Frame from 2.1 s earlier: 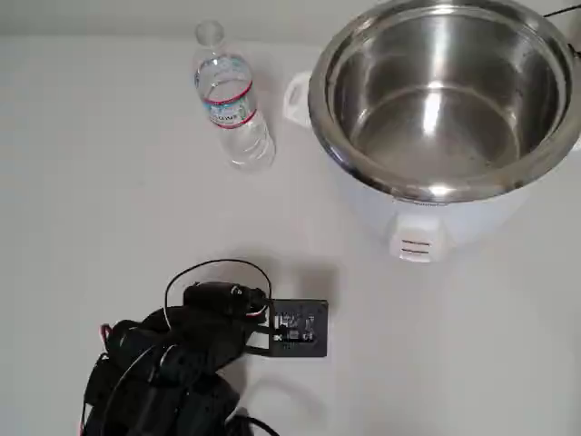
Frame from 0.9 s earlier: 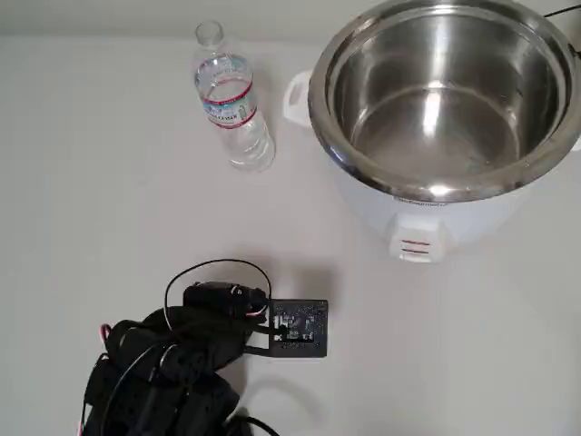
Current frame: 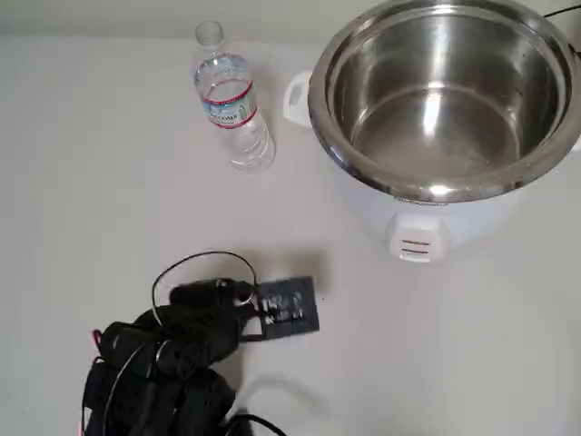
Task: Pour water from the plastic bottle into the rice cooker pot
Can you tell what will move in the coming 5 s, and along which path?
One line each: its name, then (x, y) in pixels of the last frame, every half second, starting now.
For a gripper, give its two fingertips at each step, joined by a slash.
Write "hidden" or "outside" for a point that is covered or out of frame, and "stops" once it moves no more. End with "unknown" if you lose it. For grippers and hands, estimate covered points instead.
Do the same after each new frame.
clear plastic water bottle: (232, 104) (232, 104) (232, 104) (238, 100) (248, 92) (236, 60) (212, 18) hidden hidden (356, 4) (356, 14)
gripper: (251, 305)/(250, 301) (224, 210)/(187, 202) (247, 144)/(176, 134) (271, 119)/(206, 110) (283, 104)/(249, 99) (253, 68)/(221, 66) outside outside outside outside outside

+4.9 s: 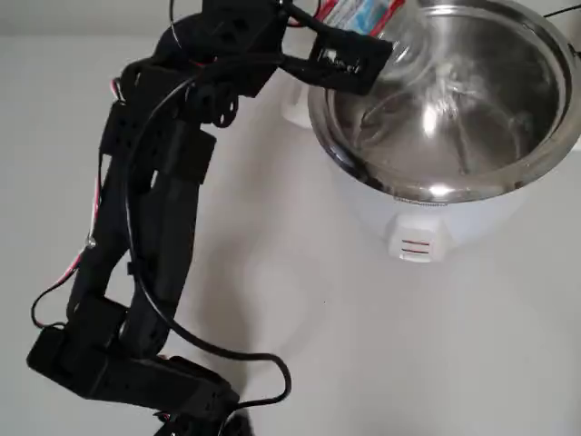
clear plastic water bottle: (355, 13) (362, 18) (366, 17) (368, 18) (368, 22) (367, 25) (366, 26) hidden hidden hidden (219, 94)
gripper: outside outside outside outside outside outside outside outside outside (192, 46)/(162, 49) (242, 118)/(213, 119)

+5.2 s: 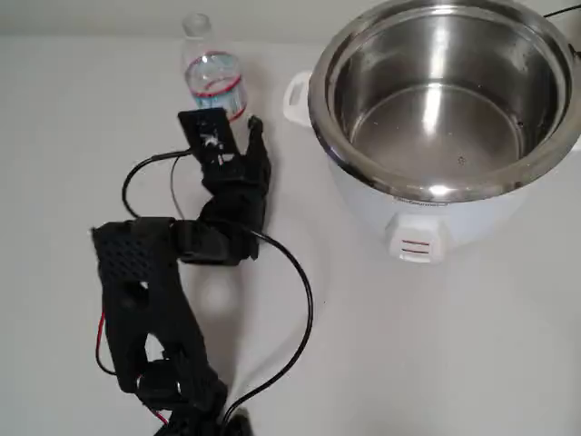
clear plastic water bottle: (219, 94) (255, 81) (283, 72) (282, 55) (287, 48) (291, 41) stops
gripper: (253, 111)/(216, 113) (287, 101)/(232, 100) (291, 94)/(234, 92) (274, 91)/(216, 91) (268, 94)/(207, 92) (241, 98)/(178, 78) (239, 208)/(227, 183) (262, 303)/(262, 303) (265, 307)/(265, 307) stops

